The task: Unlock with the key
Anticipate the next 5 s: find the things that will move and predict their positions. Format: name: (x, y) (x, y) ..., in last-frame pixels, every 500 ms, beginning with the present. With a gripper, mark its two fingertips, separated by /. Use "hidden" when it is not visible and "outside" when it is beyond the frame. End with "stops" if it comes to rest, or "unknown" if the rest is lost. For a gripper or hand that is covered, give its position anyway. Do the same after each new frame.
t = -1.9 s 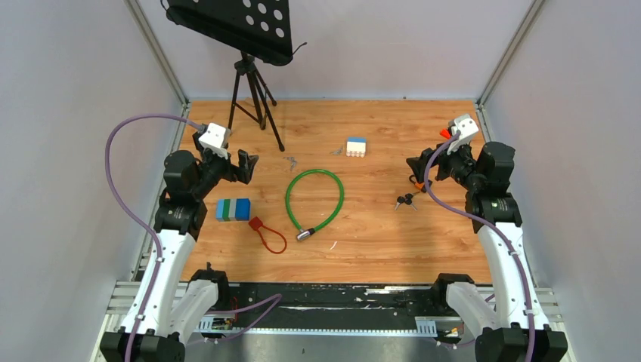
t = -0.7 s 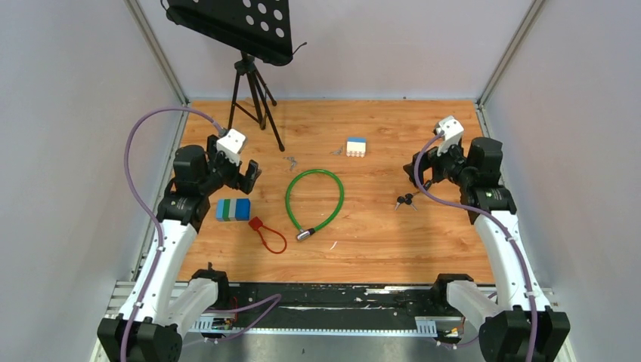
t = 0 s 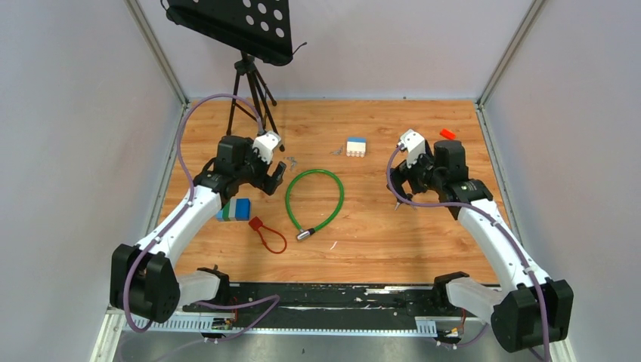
green cable lock: (314, 204) (314, 204) (314, 204) (315, 204) (315, 203) (329, 196) (334, 193) stops
robot's left gripper: (261, 164)/(282, 180) (296, 190)/(308, 214) (306, 207)/(312, 231) (311, 215)/(316, 233) (327, 214)/(331, 221) (347, 208)/(349, 210) (347, 196)/(359, 205) (320, 176)/(336, 195) (302, 182)/(316, 204) stops
robot's right gripper: (388, 186)/(410, 167) (382, 191)/(402, 170) (386, 188)/(406, 168) (393, 184)/(415, 164) (404, 189)/(428, 169) (406, 191)/(430, 172) (407, 192)/(430, 173) (402, 197)/(418, 179) (405, 195)/(416, 182) (402, 198)/(409, 189) (402, 193)/(404, 191)

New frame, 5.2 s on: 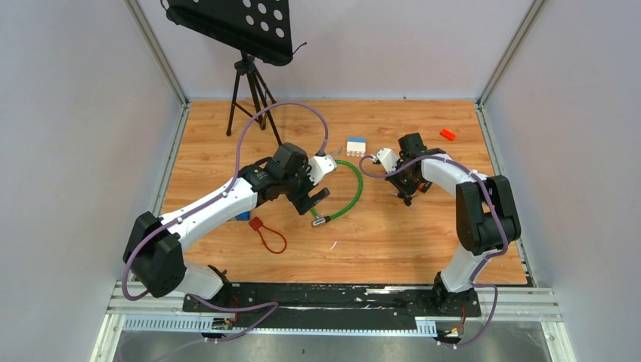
black-headed keys: (406, 200) (406, 201) (406, 201) (406, 202) (406, 202) (395, 187) (378, 184) (368, 198) (367, 204) hidden hidden
robot's left gripper: (300, 182)/(314, 205) (300, 181)/(314, 204) (300, 181)/(314, 204) (300, 181)/(314, 204) (300, 181)/(314, 204) (310, 183)/(321, 207) (342, 166)/(348, 194) (353, 180)/(352, 210) (351, 186)/(350, 205) (351, 194)/(350, 205) (354, 193)/(354, 200)
robot's right gripper: (403, 194)/(404, 193) (404, 191)/(404, 191) (404, 196)/(412, 188) (403, 198)/(409, 194) (404, 197)/(405, 197) (395, 181)/(395, 180) (376, 179)/(376, 178) (367, 197)/(367, 196) (366, 202)/(366, 202) stops

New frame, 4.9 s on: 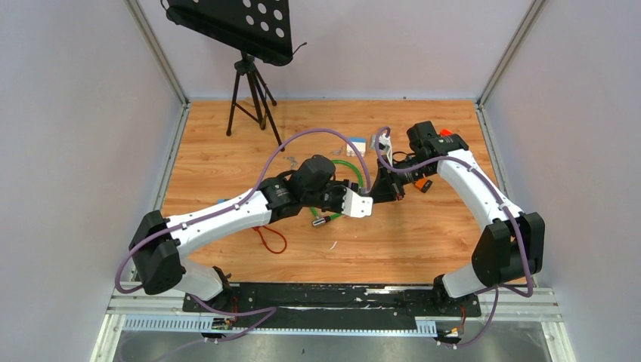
black-headed keys: hidden hidden hidden (362, 215) (361, 214) (361, 213) (363, 211) (388, 187) (417, 175) (444, 171) (463, 170)
robot's left gripper: (353, 193)/(352, 202) (352, 199)/(352, 199) (351, 204)/(351, 204) (354, 211)/(354, 211) (353, 210)/(353, 210) (351, 209)/(351, 209) (350, 205)/(350, 211) (348, 183)/(350, 214) (362, 175)/(368, 205) (405, 162)/(417, 184) (414, 170)/(429, 186)
robot's right gripper: (366, 202)/(366, 202) (366, 202)/(366, 202) (369, 199)/(370, 185) (362, 210)/(362, 194) (357, 211)/(357, 206) (356, 208)/(356, 206) (357, 206)/(357, 204) (384, 182)/(385, 181) (422, 165)/(423, 164) (456, 163)/(458, 163) (464, 169)/(465, 169)

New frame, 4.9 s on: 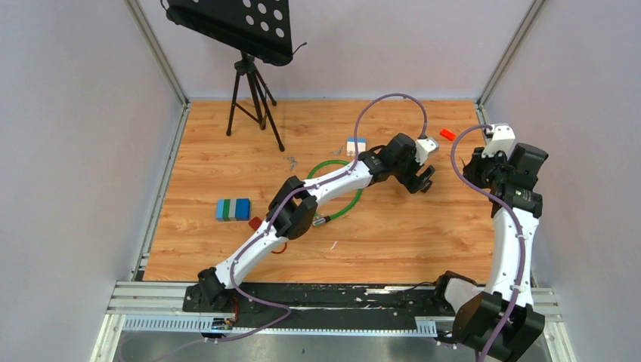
black-headed keys: (465, 169) (460, 174) (455, 180) (454, 180) (451, 180) (447, 180) stops
robot's left gripper: (411, 170)/(425, 187) (418, 174)/(433, 188) (419, 176)/(432, 188) (414, 183)/(422, 192) (377, 206)/(385, 215) (366, 215)/(377, 235) (374, 209)/(366, 234) (367, 215)/(350, 233) (368, 216)/(351, 229) (365, 220)/(355, 230) (364, 220)/(355, 233)
robot's right gripper: (465, 168)/(467, 168) (463, 170)/(464, 169) (459, 170)/(461, 170) (459, 170)/(460, 170) (454, 171)/(455, 170) (447, 174)/(449, 174) stops

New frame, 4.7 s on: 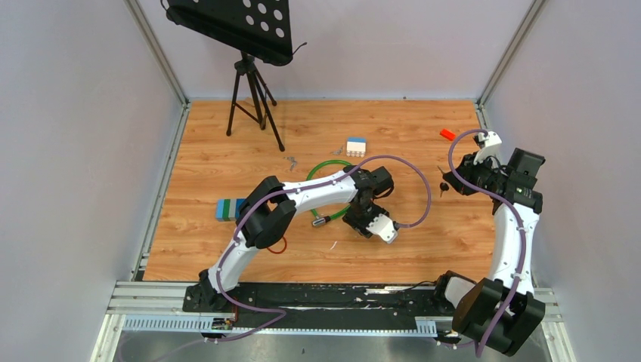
robot's left gripper: (364, 221)/(355, 230) (365, 218)/(355, 234) (362, 213)/(353, 233) (374, 200)/(368, 222) (361, 187)/(360, 215) (357, 186)/(362, 212) (355, 204)/(350, 229) (369, 208)/(357, 229) (366, 216)/(355, 232) (364, 221)/(356, 233) (359, 222)/(354, 233)

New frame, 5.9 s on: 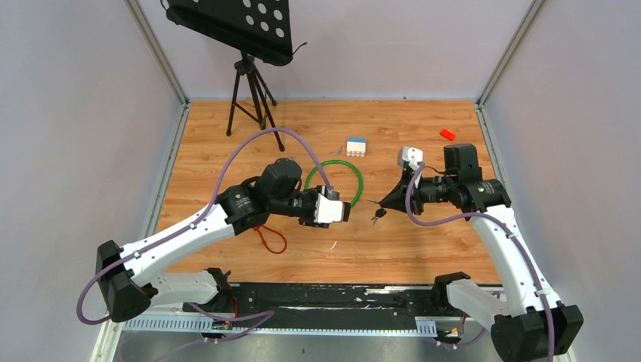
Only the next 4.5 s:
black-headed keys: (378, 211) (377, 213) (379, 218) (383, 225) (386, 231) (381, 231) (373, 226) (367, 220) (363, 215) (367, 213)
orange padlock: (339, 211) (344, 220) (348, 228) (352, 236) (350, 242) hidden hidden hidden (340, 203) (340, 202)
robot's left gripper: (339, 204)/(337, 220) (344, 214)/(341, 229) (352, 221)/(347, 236) (364, 227)/(356, 240) (354, 242)/(344, 254) (351, 224)/(344, 238) (340, 208)/(337, 222) (341, 203)/(339, 218) (341, 199)/(340, 213) (340, 197)/(340, 211)
robot's right gripper: (381, 203)/(381, 202) (374, 211)/(374, 210) (381, 219)/(382, 217) (386, 224)/(386, 222) (387, 228)/(387, 227) (381, 232)/(381, 230) (370, 223)/(370, 221) (364, 215)/(364, 214) (361, 210)/(361, 209) (364, 208)/(364, 207)

